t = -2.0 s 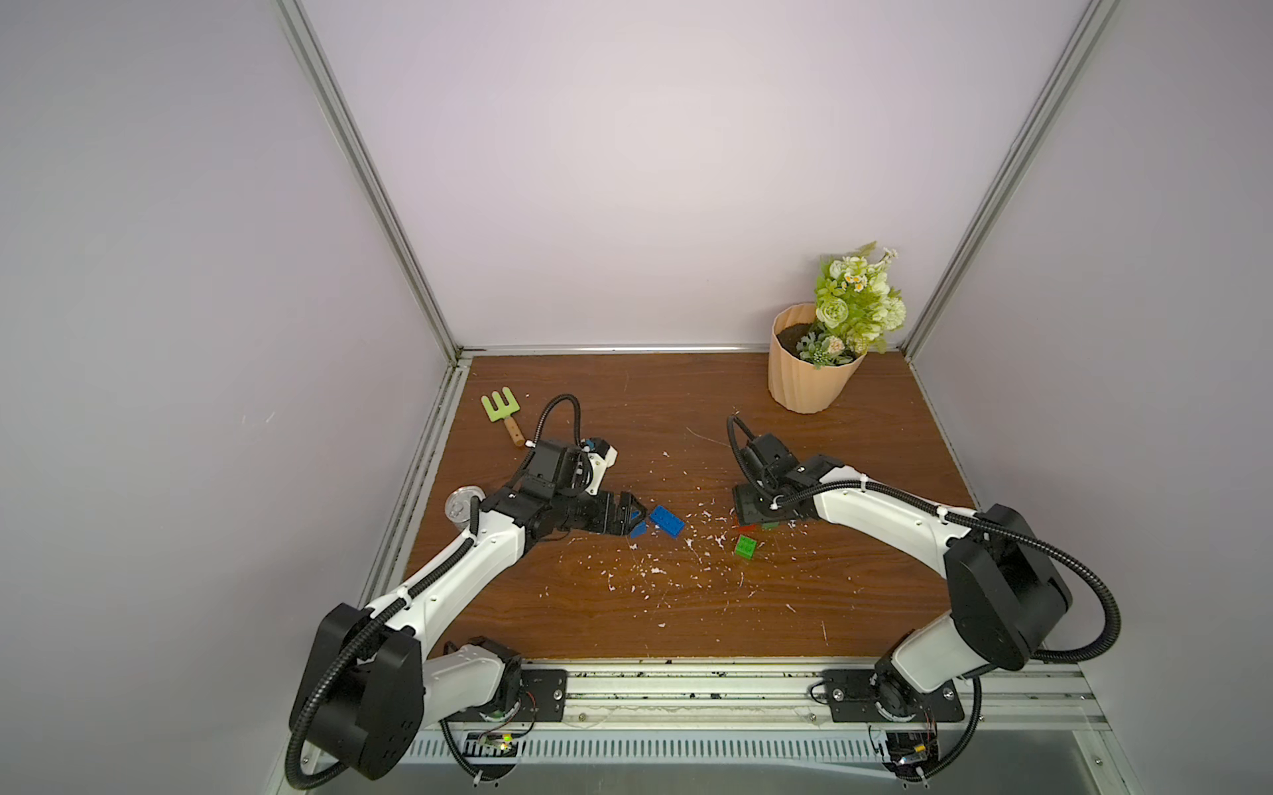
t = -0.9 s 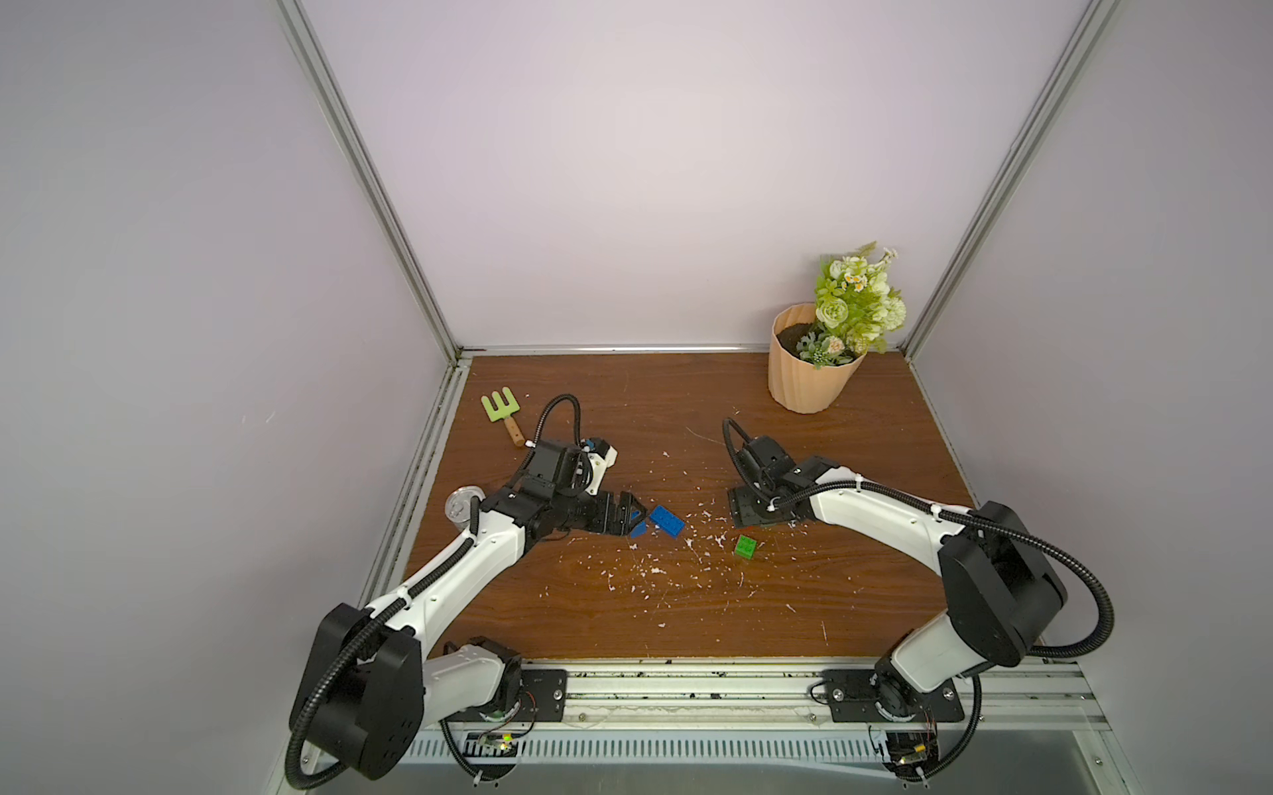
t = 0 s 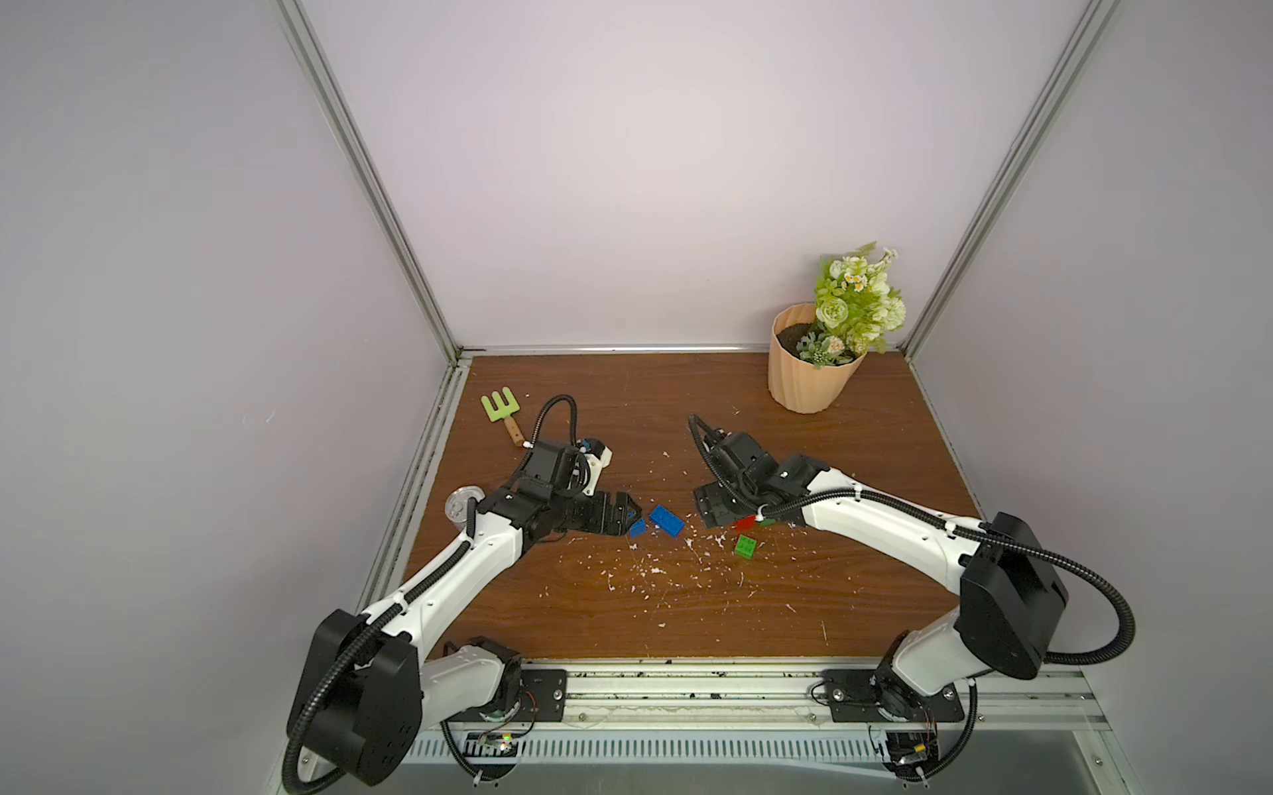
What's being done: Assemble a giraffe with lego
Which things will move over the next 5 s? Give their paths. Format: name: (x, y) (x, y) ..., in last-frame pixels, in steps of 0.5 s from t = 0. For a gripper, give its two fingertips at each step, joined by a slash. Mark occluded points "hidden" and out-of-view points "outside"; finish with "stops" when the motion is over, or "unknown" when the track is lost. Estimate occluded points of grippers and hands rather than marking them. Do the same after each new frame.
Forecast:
left gripper: (642, 511)/(640, 517) (621, 503)/(619, 509) (609, 499)/(607, 505) (609, 499)/(607, 505) (625, 503)/(623, 508) (648, 510)/(645, 515) (653, 513)/(651, 519) stops
right gripper: (710, 525)/(704, 505) (652, 535)/(642, 513) (634, 540)/(624, 518) (636, 539)/(627, 520) (658, 526)/(650, 510) (714, 515)/(708, 499) (731, 518)/(725, 502) (748, 521)/(742, 505) stops

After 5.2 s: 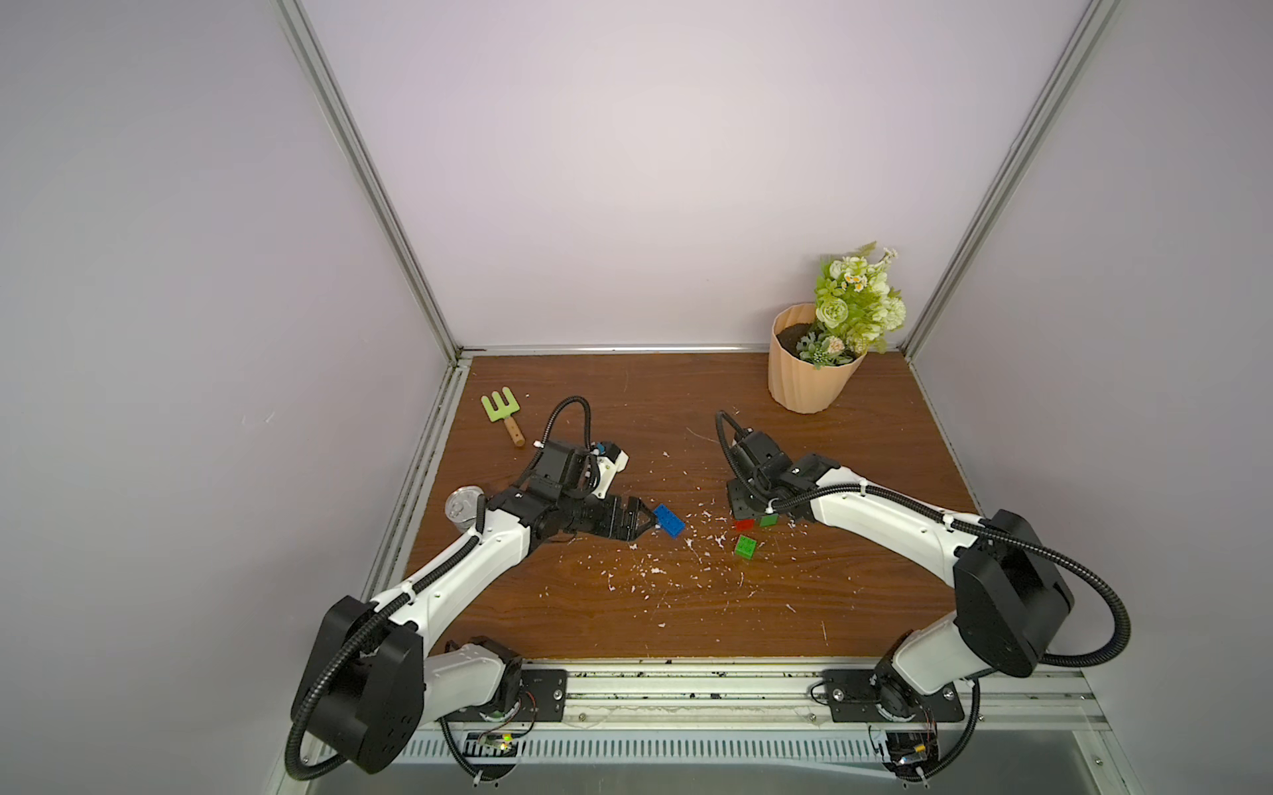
right gripper: (742, 519)/(738, 503) (744, 522)/(740, 507) (743, 527)/(739, 510) (741, 523)/(736, 505) (726, 514)/(718, 493) (686, 535)/(674, 513) (674, 542)/(665, 520) (677, 536)/(671, 516) (682, 526)/(674, 507) (671, 525)/(663, 508) (663, 525)/(655, 509)

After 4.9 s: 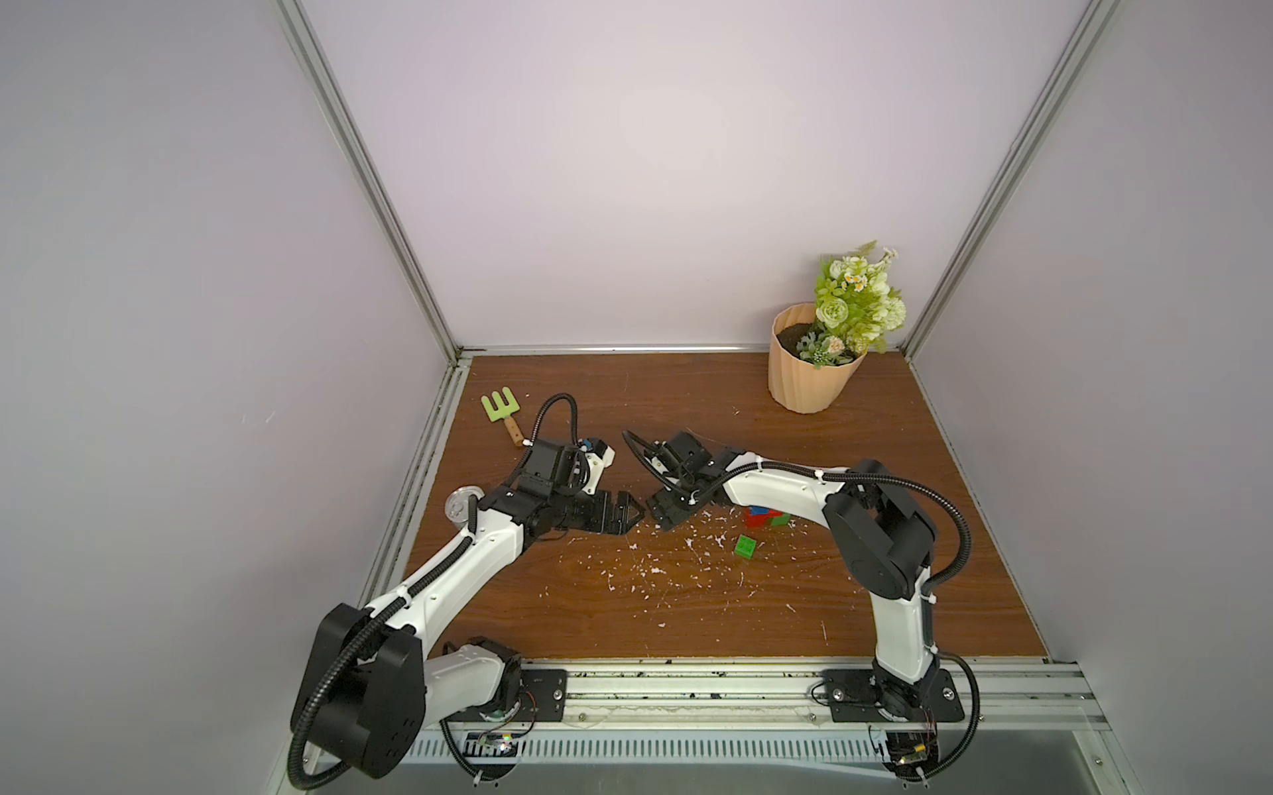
right gripper: (662, 525)/(654, 509) (664, 527)/(656, 511) (666, 517)/(658, 501) (690, 495)/(685, 479) (713, 486)/(710, 470) (734, 499)/(732, 483) (740, 507)/(738, 491) stops

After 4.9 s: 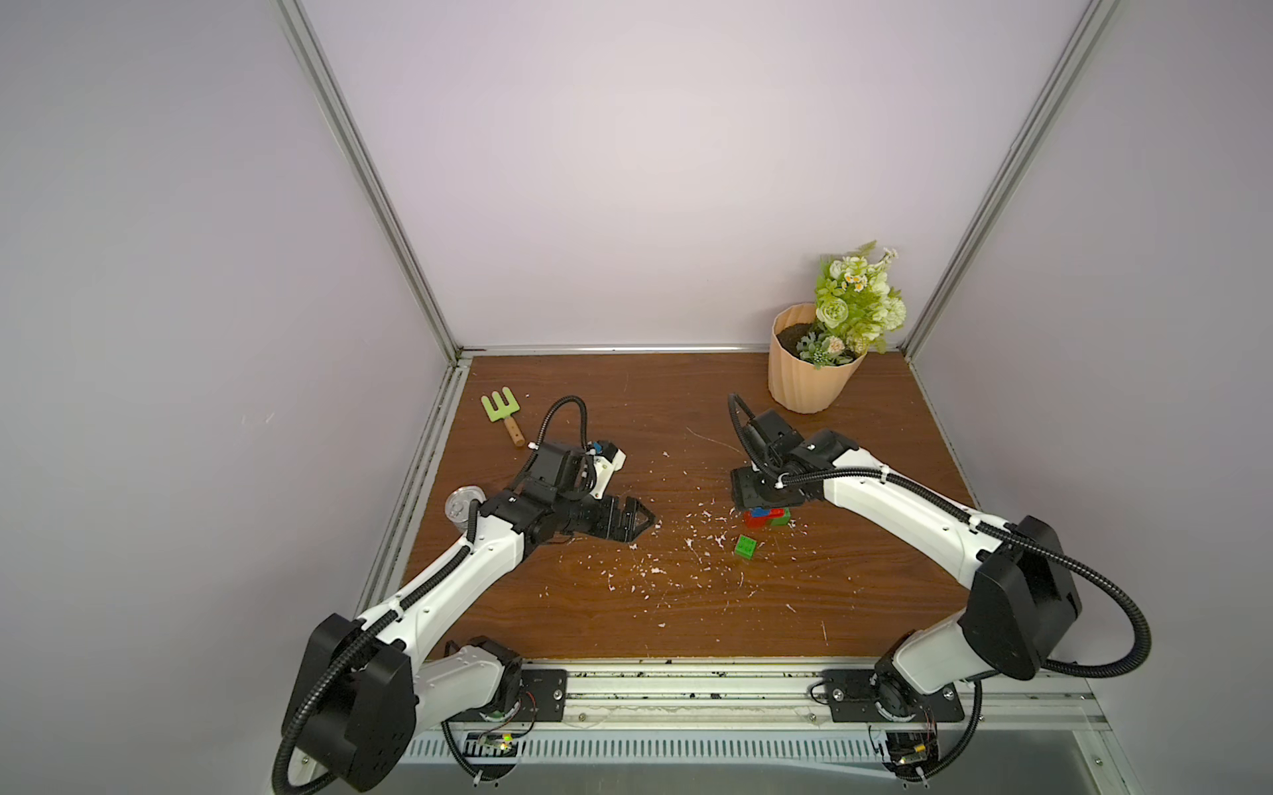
right gripper: (744, 509)/(742, 493) (747, 512)/(743, 496) (747, 513)/(743, 497) (746, 513)/(742, 497) (746, 514)/(742, 498) (746, 513)/(742, 497) (746, 514)/(740, 495) (758, 513)/(750, 491) (751, 537)/(745, 514) (741, 565)/(737, 541) (738, 567)/(735, 543)

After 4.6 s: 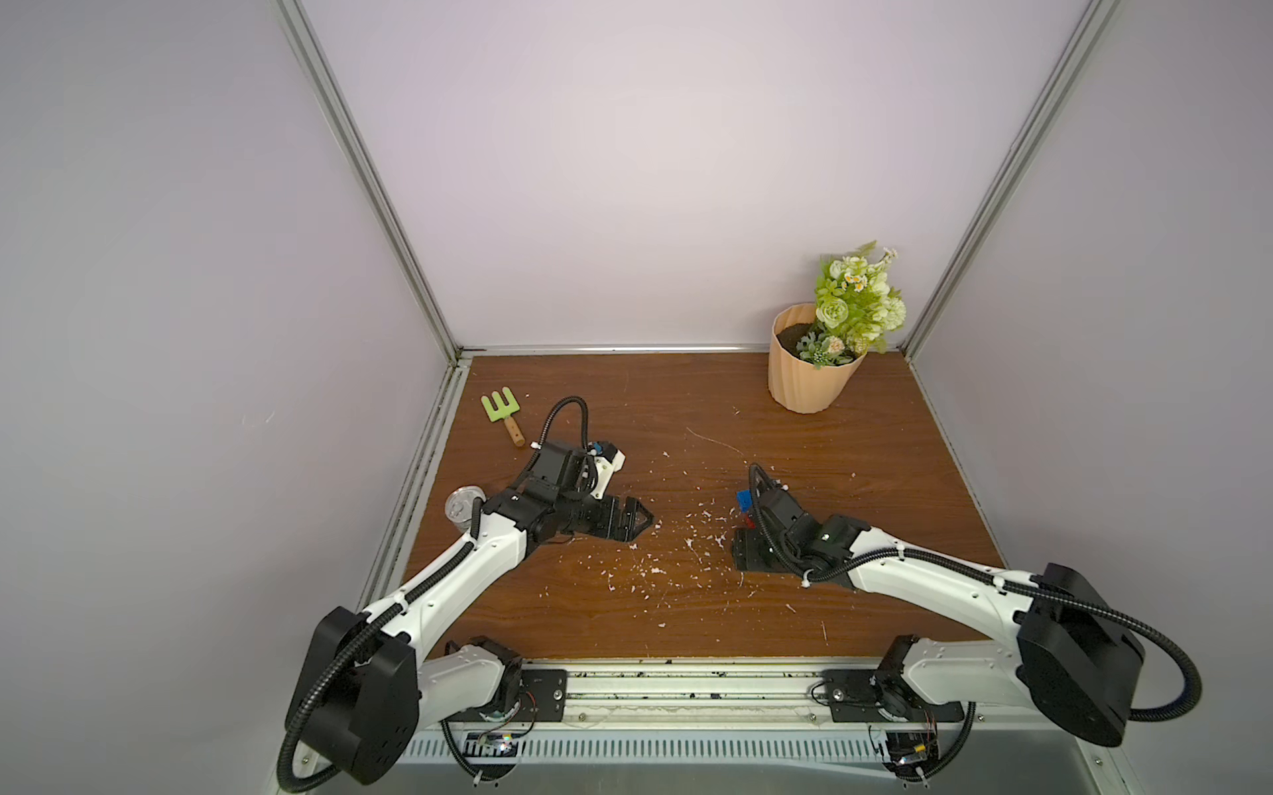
right gripper: (740, 568)/(736, 545) (738, 567)/(735, 543) (736, 565)/(734, 541) (735, 571)/(733, 547) (727, 578)/(728, 555) (717, 581)/(722, 559) (712, 582)/(718, 560) (717, 581)/(722, 557) (725, 578)/(726, 554) (725, 570)/(725, 547) (722, 565)/(722, 543)

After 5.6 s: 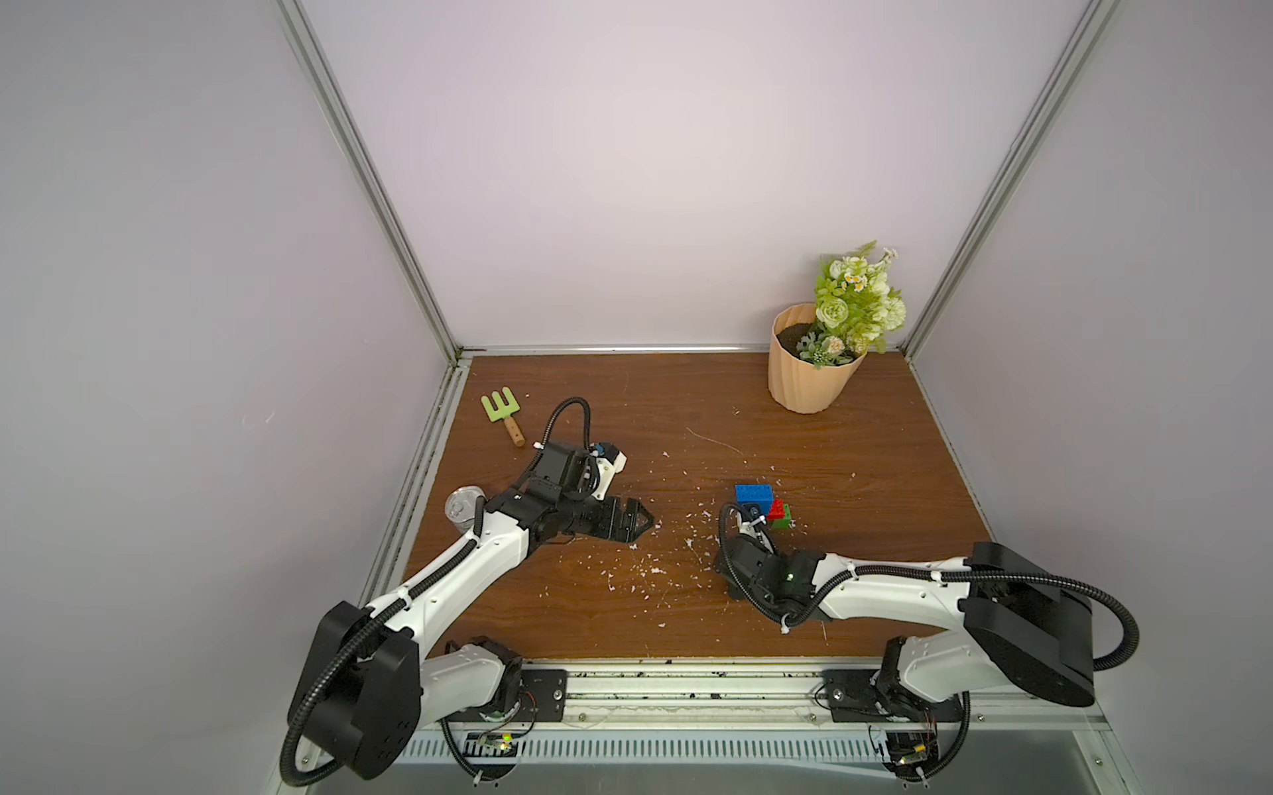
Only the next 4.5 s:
right gripper: (726, 578)/(724, 555) (727, 590)/(720, 565) (729, 584)/(721, 561) (733, 584)/(725, 564) (734, 584)/(726, 566) (730, 577)/(722, 559) (728, 543)/(720, 525) (737, 498)/(730, 480) (754, 484)/(751, 468) (763, 488)/(759, 472)

